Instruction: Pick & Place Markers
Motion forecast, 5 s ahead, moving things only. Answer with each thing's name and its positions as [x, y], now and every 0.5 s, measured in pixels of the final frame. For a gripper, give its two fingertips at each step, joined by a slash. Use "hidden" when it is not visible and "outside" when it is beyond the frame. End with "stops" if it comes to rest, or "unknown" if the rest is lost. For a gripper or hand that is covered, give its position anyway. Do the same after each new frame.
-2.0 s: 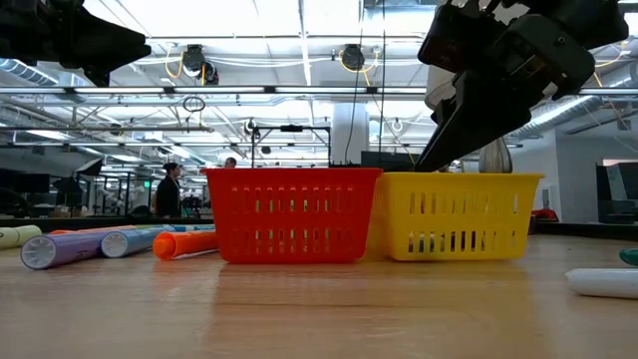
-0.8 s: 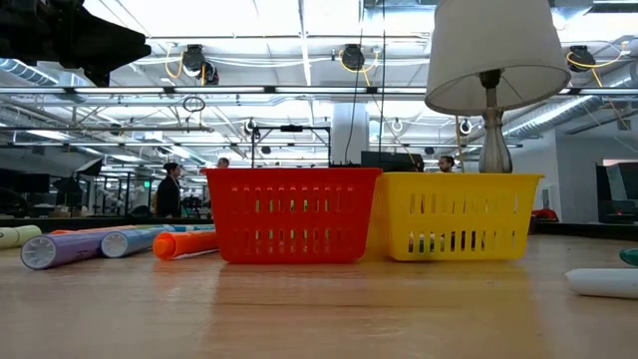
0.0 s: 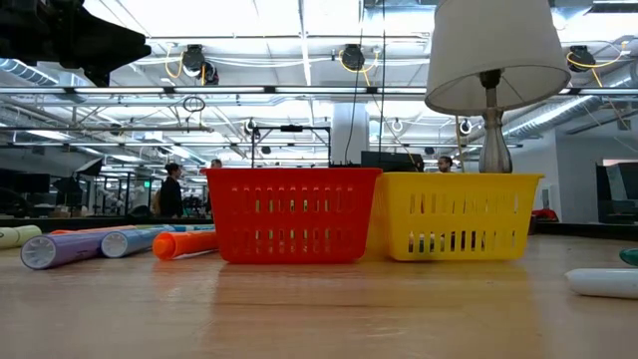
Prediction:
white marker with yellow cap: hidden hidden hidden hidden hidden [587, 180] [529, 169] [492, 134] [509, 105] [492, 92] [465, 113]
robot's right gripper: outside outside outside outside outside [551, 153]/[551, 153] [506, 142]/[506, 142] [479, 105]/[478, 105] [502, 68]/[502, 69] [486, 59]/[485, 59] [444, 81]/[443, 81]

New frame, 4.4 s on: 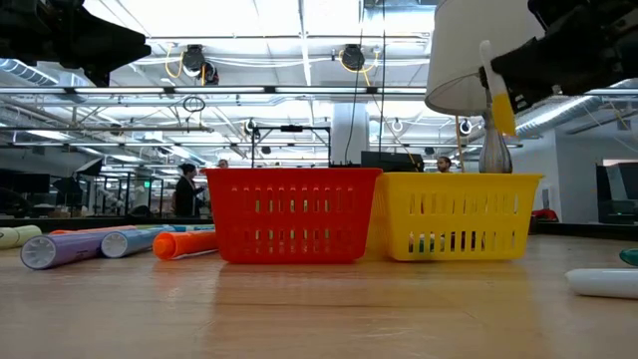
white marker with yellow cap: [497, 88] [471, 109] [444, 130] [422, 152] [418, 173] hidden hidden hidden hidden hidden hidden
robot's right gripper: [491, 61]/[490, 62] [453, 74]/[453, 74] [422, 115]/[421, 115] [421, 126]/[420, 127] [422, 125]/[419, 128] [424, 123]/[417, 129] [545, 96]/[512, 109] outside/[626, 167] outside outside outside

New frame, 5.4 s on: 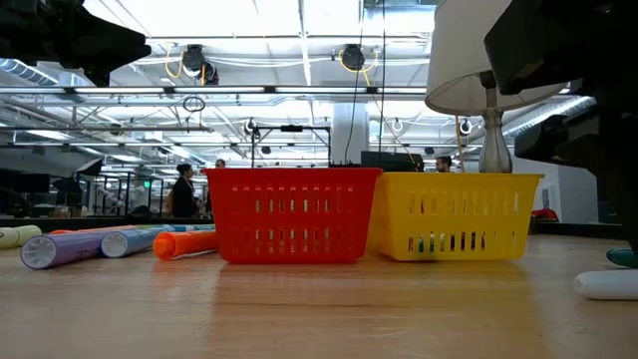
white marker with black cap: [624, 285] [620, 274] [609, 221] [598, 167] [581, 133] [555, 114] [514, 103] [474, 98] [439, 117] [417, 135] [417, 135]
robot's right gripper: outside/[629, 258] outside outside/[636, 260] [616, 178]/[608, 179] [606, 126]/[599, 128] [575, 121]/[569, 123] [517, 120]/[514, 122] [478, 84]/[476, 86] [450, 112]/[449, 114] [427, 134]/[425, 135] [427, 133]/[425, 134]

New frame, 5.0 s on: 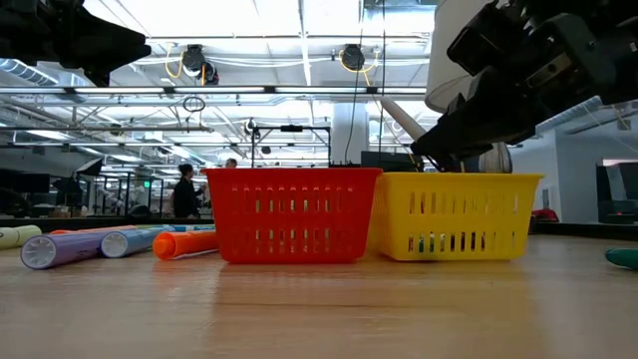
robot's right gripper: [427, 133]/[425, 134] [427, 144]/[426, 145] [429, 139]/[428, 140] [430, 137]/[425, 140] [431, 135]/[424, 140] [522, 58]/[500, 74] outside outside [627, 206]/[627, 206] outside outside

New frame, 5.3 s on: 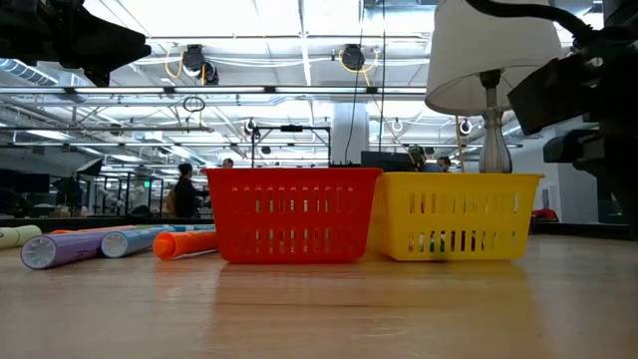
white marker with green cap: hidden hidden hidden hidden hidden hidden [630, 119] [617, 117] [557, 104] [456, 84] [409, 86]
robot's right gripper: outside outside outside outside outside outside outside [636, 110]/[636, 110] [564, 99]/[563, 100] [461, 88]/[461, 89] [422, 75]/[421, 76]

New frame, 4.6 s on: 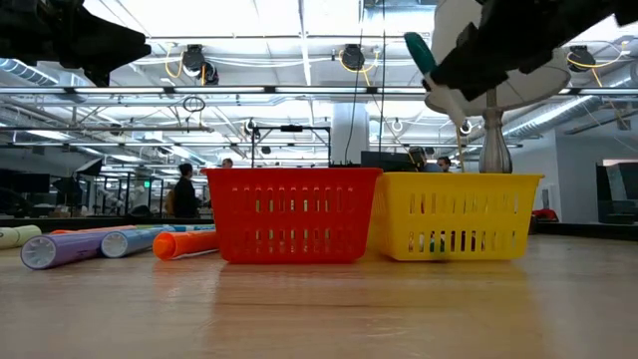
white marker with green cap: [436, 80] [402, 87] [402, 110] [410, 137] [418, 165] hidden hidden hidden hidden hidden hidden
robot's right gripper: [443, 75]/[442, 76] [414, 68]/[414, 69] [393, 100]/[393, 100] [422, 146]/[422, 146] [425, 152]/[424, 153] [428, 144]/[425, 149] [469, 128]/[466, 132] [483, 117]/[480, 122] [499, 122]/[496, 125] [510, 97]/[508, 99] [513, 97]/[513, 97]

